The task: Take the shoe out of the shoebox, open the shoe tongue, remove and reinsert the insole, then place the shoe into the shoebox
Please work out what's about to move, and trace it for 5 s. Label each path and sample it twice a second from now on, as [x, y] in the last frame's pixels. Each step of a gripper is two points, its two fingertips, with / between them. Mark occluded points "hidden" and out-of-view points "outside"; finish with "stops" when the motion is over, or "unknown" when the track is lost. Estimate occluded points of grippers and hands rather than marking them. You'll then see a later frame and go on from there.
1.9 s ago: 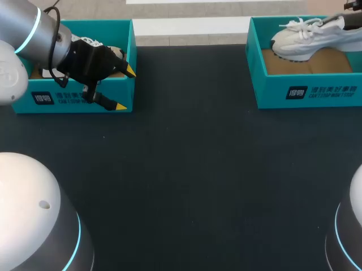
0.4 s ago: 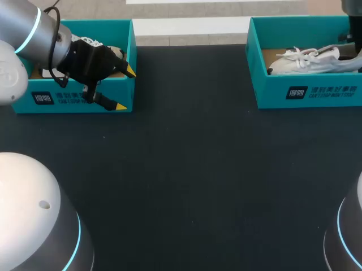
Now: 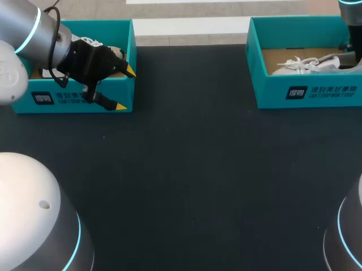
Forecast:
robot's left gripper: [132, 81]/[125, 109] [132, 81]/[125, 109] [132, 81]/[125, 109] [132, 81]/[125, 109] [132, 81]/[125, 109] [132, 81]/[125, 109] [132, 81]/[125, 109] [132, 81]/[125, 109] [120, 71]/[104, 98] [105, 58]/[80, 76] [94, 46]/[67, 57]
robot's right gripper: outside [360, 76]/outside [359, 79]/outside [358, 81]/outside [355, 77]/outside [346, 71]/outside [352, 59]/outside [359, 58]/outside stops

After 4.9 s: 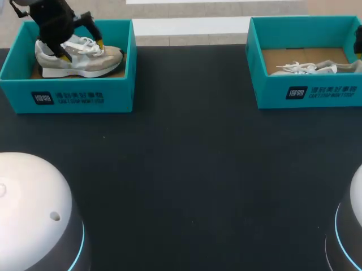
robot's left gripper: [101, 51]/[74, 64] [76, 37]/[47, 43] [54, 36]/[27, 37] [47, 33]/[21, 33] [48, 34]/[22, 33] [53, 38]/[27, 36] [42, 42]/[30, 40] [41, 45]/[30, 44] [44, 50]/[33, 49] [43, 55]/[32, 53] [46, 60]/[36, 59]

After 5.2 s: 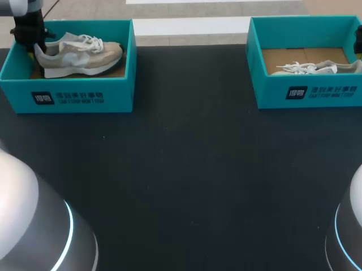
beige and white sneaker: [78, 56] [68, 45] [54, 19] [48, 8] [47, 8] [56, 14] [74, 30] [85, 44] [92, 56] [101, 70] [126, 89]
robot's left gripper: [42, 61]/[36, 60] [30, 50]/[26, 50] [14, 20]/[9, 20] [8, 15]/[3, 14] [2, 15]/outside [9, 21]/[3, 20] [26, 34]/[20, 32] [35, 48]/[29, 47] [33, 50]/[28, 48] [40, 62]/[34, 60] [66, 87]/[59, 86]

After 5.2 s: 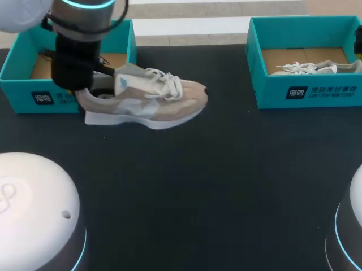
beige and white sneaker: [140, 99] [173, 117] [179, 117] [194, 124] [209, 142] [213, 160] [210, 169] [205, 171] stops
robot's left gripper: [80, 96]/[74, 94] [109, 115]/[102, 114] [115, 116]/[108, 115] [129, 127]/[123, 126] [151, 144]/[145, 143] [157, 159]/[152, 158] [155, 170]/[150, 169] [154, 173]/[149, 172] [164, 174]/[145, 170] [163, 163]/[144, 162] [154, 148]/[121, 157]

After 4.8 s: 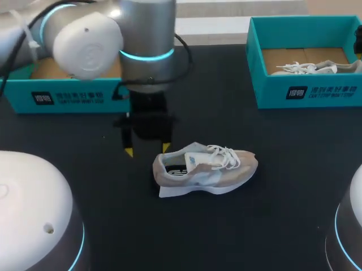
robot's left gripper: [159, 152]/[134, 156] [146, 142]/[113, 154] [134, 138]/[105, 155] [117, 144]/[93, 165] [108, 142]/[93, 165] [112, 153]/[103, 179] [118, 163]/[117, 190] [122, 167]/[123, 196] [133, 166]/[136, 194] [138, 165]/[141, 192] [148, 164]/[152, 190]

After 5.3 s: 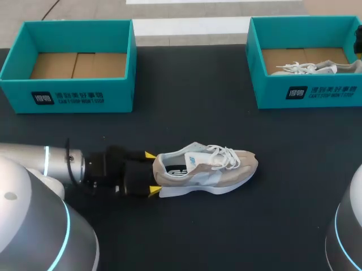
robot's left gripper: [156, 164]/[160, 190] [166, 163]/[169, 189] [171, 165]/[174, 190] [171, 165]/[172, 187] [166, 165]/[166, 187] stops
robot's right gripper: [360, 60]/outside [360, 60]/outside [360, 60]/outside [360, 60]/outside [360, 60]/outside [360, 60]/outside [355, 53]/outside [342, 56]/outside [310, 78]/[344, 74] [308, 78]/[341, 75] [257, 94]/[291, 93]

